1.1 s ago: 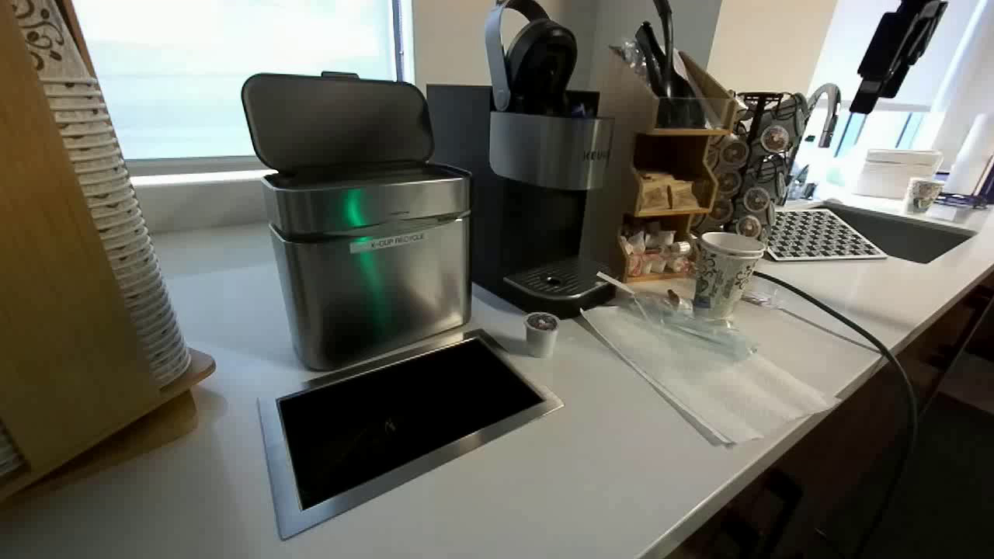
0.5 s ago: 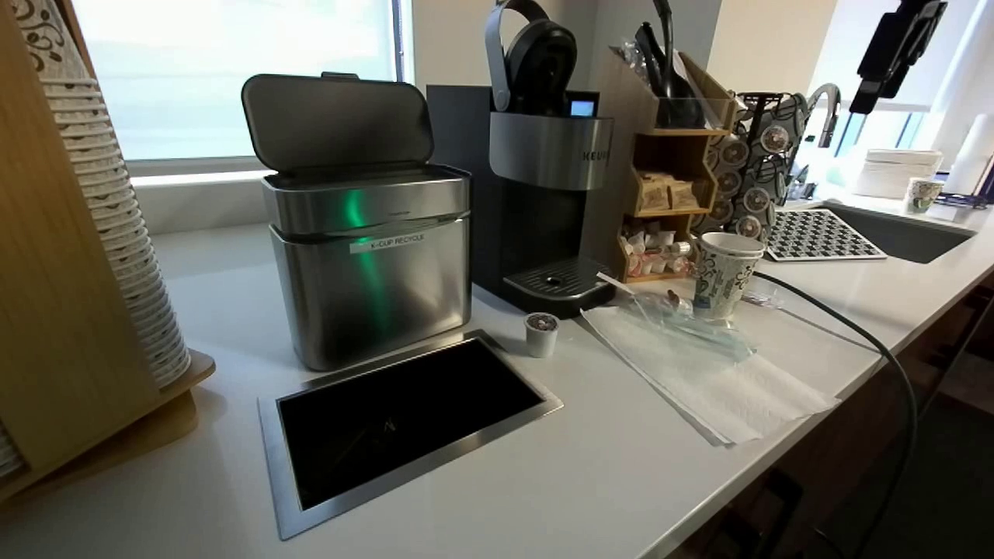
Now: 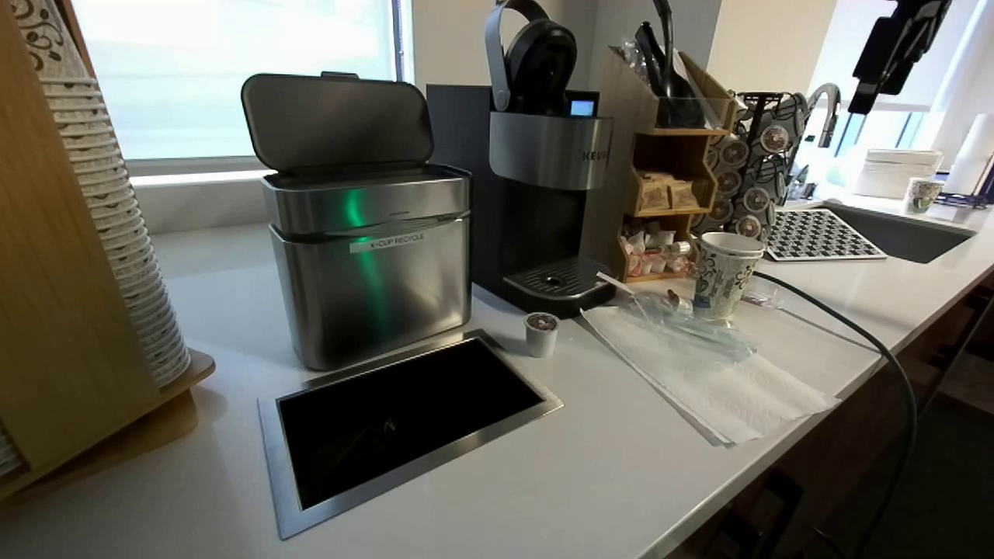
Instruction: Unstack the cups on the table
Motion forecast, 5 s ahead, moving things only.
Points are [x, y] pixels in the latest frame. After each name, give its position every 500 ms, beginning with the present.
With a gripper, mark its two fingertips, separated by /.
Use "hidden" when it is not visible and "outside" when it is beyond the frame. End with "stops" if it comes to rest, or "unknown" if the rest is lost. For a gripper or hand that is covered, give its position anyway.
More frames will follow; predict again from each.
patterned paper cup: [725, 273] [725, 273] [725, 273] [725, 273] [725, 273] [725, 273] [725, 273] [723, 271] [716, 261] [732, 256] [739, 258]
gripper: [889, 94]/[861, 113] [882, 176]/[833, 199] [869, 191]/[820, 209] [846, 228]/[805, 228] [806, 231]/[760, 224] [788, 238]/[743, 231] [767, 247]/[748, 244] [759, 249]/[757, 249] [752, 239]/[750, 239] [768, 234]/[766, 233] [774, 233]/[772, 233]

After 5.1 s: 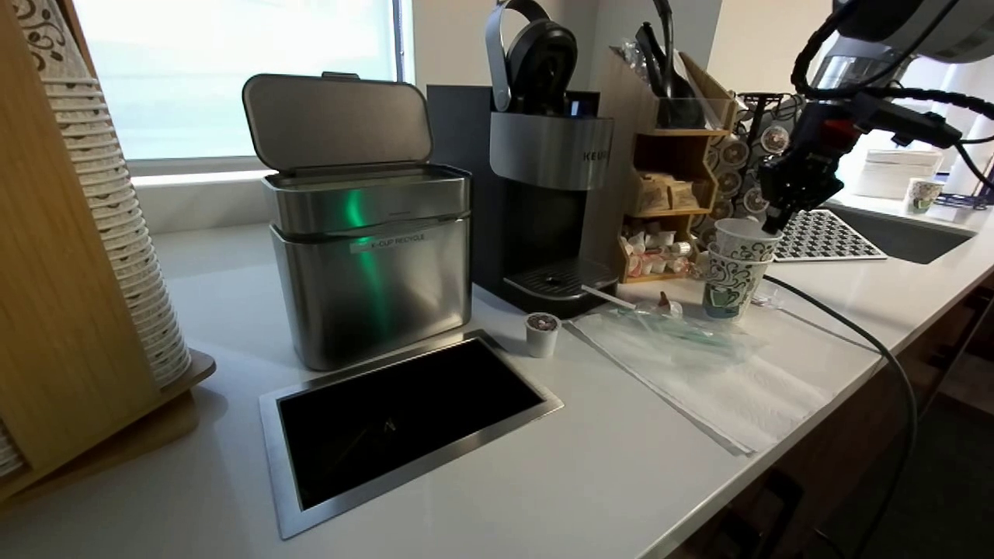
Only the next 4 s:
patterned paper cup: [739, 258] [746, 230] [765, 202] [792, 182] [843, 213] [831, 246] [817, 257] [823, 259] [825, 266]
gripper: [773, 233]/[771, 233] [780, 209]/[778, 208] [795, 165]/[793, 165] [839, 157]/[836, 156] [906, 198]/[904, 197] [867, 237]/[865, 236] [862, 244]/[860, 243] [863, 245]/[861, 244] [879, 251]/[844, 236]

